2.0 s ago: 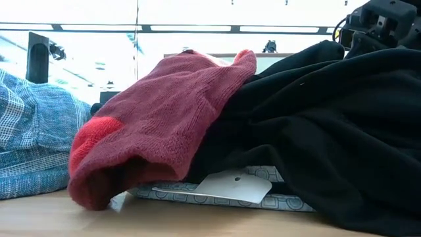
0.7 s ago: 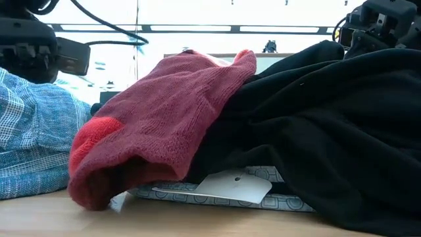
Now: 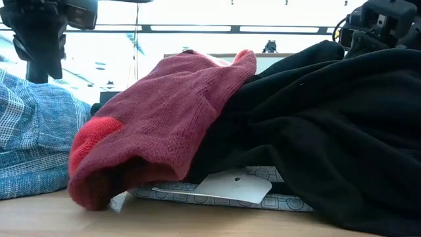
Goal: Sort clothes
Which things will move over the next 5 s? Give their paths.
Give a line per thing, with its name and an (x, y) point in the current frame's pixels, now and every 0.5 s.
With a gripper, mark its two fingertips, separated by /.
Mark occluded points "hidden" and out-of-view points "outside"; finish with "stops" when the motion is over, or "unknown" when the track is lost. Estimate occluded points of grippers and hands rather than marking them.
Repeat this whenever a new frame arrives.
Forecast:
blue plaid garment: (30, 135) (30, 135) (41, 122) (52, 109) (62, 95) (82, 86) (157, 64) (182, 66) (178, 73) stops
robot's left gripper: (61, 80)/(61, 79) (57, 98)/(56, 92) (37, 144)/(33, 147) (24, 118)/(24, 118) (98, 10)/(98, 10) outside outside (209, 6)/(209, 6) (238, 88)/(242, 86) (233, 93)/(239, 89) (209, 34)/(214, 29)

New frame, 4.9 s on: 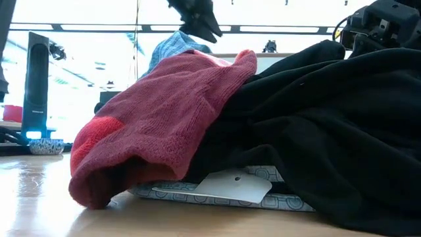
blue plaid garment: (178, 74) (177, 75) (176, 76) (175, 75) (169, 74) (159, 82) (159, 82) (159, 82) (161, 81) (165, 78) (162, 70)
robot's left gripper: (216, 41)/(221, 35) (170, 51)/(174, 46) (140, 105)/(143, 102) (126, 136)/(127, 135) (169, 38)/(169, 38) outside (154, 2)/(154, 2) (136, 48)/(138, 43) (116, 102)/(121, 98) (110, 131)/(111, 131) (159, 10)/(159, 10)

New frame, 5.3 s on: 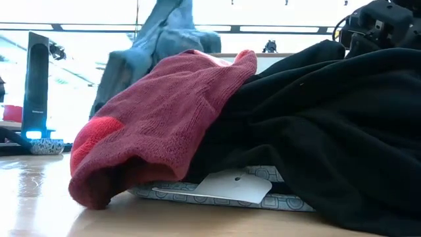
blue plaid garment: (155, 63) (210, 49) (189, 77) (184, 82) (184, 82) (184, 82) (184, 82) (184, 82) (181, 79) (181, 59) (212, 59)
robot's left gripper: outside outside (243, 52)/(244, 52) (229, 121)/(236, 118) (233, 70)/(239, 64) (188, 36)/(191, 29) (137, 71)/(140, 67) (137, 108)/(141, 111) (155, 110)/(155, 110) (195, 17)/(195, 17) outside

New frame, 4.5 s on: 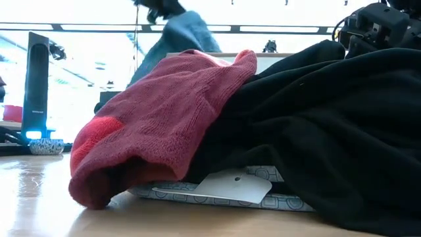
blue plaid garment: (181, 59) (212, 59) (237, 60) (238, 66) (240, 72) stops
robot's left gripper: (195, 17)/(195, 17) outside (242, 43)/(242, 43) (221, 116)/(224, 115) (234, 89)/(237, 86) (224, 47)/(226, 44) (180, 12)/(181, 7) (150, 37)/(149, 31) (148, 40)/(147, 34) (145, 27)/(142, 20) (142, 32)/(139, 26)
robot's right gripper: (328, 82)/(328, 93) (328, 82)/(328, 93) (329, 83)/(328, 94) (329, 83)/(328, 94) (329, 83)/(329, 94) (333, 89)/(333, 99) (340, 80)/(339, 91) (340, 80)/(339, 90) (328, 96)/(334, 100) (347, 123)/(357, 125) (343, 142)/(345, 142)

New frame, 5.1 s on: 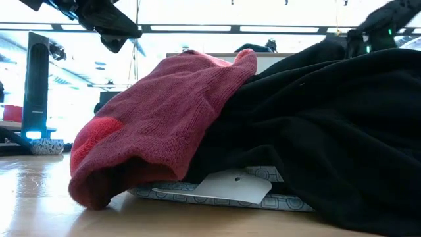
black garment with white label: hidden (334, 56) (295, 34) (255, 39) (232, 53) hidden hidden hidden hidden hidden hidden
robot's left gripper: (141, 34)/(138, 28) (144, 58)/(141, 54) (135, 75)/(132, 72) (134, 78)/(131, 75) (134, 74)/(131, 71) (134, 73)/(130, 70) (135, 69)/(131, 66) (135, 69)/(132, 66) stops
robot's right gripper: (342, 131)/(342, 132) (325, 20)/(325, 20) outside outside (216, 55)/(220, 56) (190, 126)/(201, 128) (203, 75)/(213, 79) (265, 3)/(274, 8) (326, 52)/(339, 55) (352, 132)/(370, 135) (358, 158)/(378, 159)

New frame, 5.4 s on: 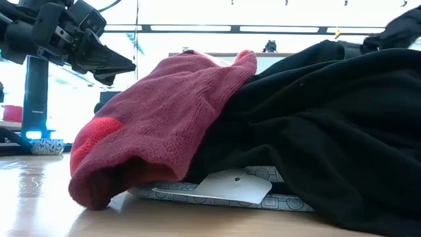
robot's right gripper: (348, 146)/(350, 146) (309, 45)/(309, 45) (266, 35)/(267, 36) (268, 30)/(274, 36) outside (398, 34)/(403, 46) outside outside outside outside outside

